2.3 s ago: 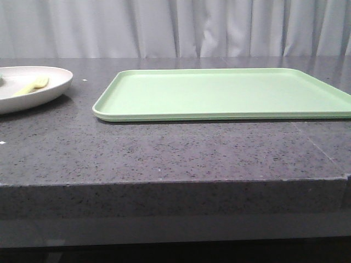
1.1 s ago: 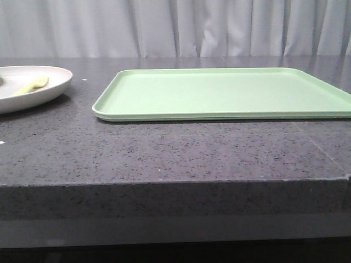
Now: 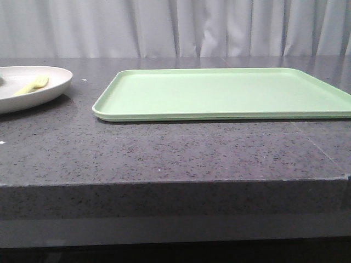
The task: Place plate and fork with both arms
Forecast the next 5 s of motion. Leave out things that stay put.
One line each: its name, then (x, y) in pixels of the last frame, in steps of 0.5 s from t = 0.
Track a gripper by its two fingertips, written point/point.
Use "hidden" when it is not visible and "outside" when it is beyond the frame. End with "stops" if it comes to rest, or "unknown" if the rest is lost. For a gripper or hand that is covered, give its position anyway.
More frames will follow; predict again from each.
pale pink plate: (30, 89) (30, 89) (30, 89) (30, 89) (30, 89) (30, 89) (30, 89) (29, 89) (32, 86) (63, 66) (135, 33)
yellow fork: (32, 85) (32, 85) (32, 85) (32, 85) (32, 85) (32, 85) (32, 85) (31, 85) (34, 85) (76, 66) (168, 31)
pale green spoon: (1, 79) (1, 79) (1, 79) (1, 79) (1, 79) (1, 79) (1, 79) (1, 79) (2, 75) (34, 53) (109, 25)
robot's left gripper: outside outside outside outside outside outside outside outside outside outside (75, 22)/(76, 21)

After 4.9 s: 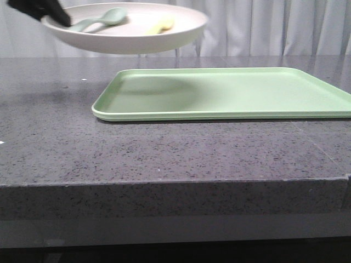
pale pink plate: (126, 28) (187, 58) (222, 79) (220, 84) stops
yellow fork: (160, 26) (212, 59) (241, 80) (239, 84) stops
pale green spoon: (100, 20) (156, 50) (187, 72) (185, 77) stops
robot's left gripper: (58, 23)/(59, 23) (143, 59)/(144, 58) (153, 75)/(154, 74) (147, 84)/(161, 77) (134, 23)/(159, 12) outside outside outside outside outside outside
robot's right gripper: outside outside outside outside outside outside outside outside (255, 37)/(293, 37) (232, 62)/(266, 62) (226, 82)/(256, 82)

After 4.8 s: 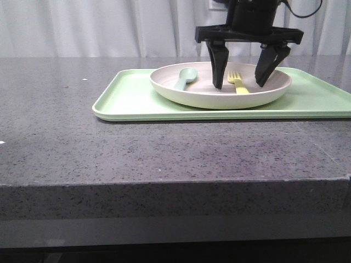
yellow fork: (239, 85) (236, 85) (232, 85) (275, 61) (317, 37) (325, 58) (315, 95) stops
robot's right gripper: (226, 78)/(258, 78) (230, 82)/(243, 82) (232, 82)/(241, 82) (262, 18)/(272, 19) (347, 8)/outside (314, 68)/(324, 69) (302, 84)/(323, 85) (320, 21)/(349, 22) outside outside outside

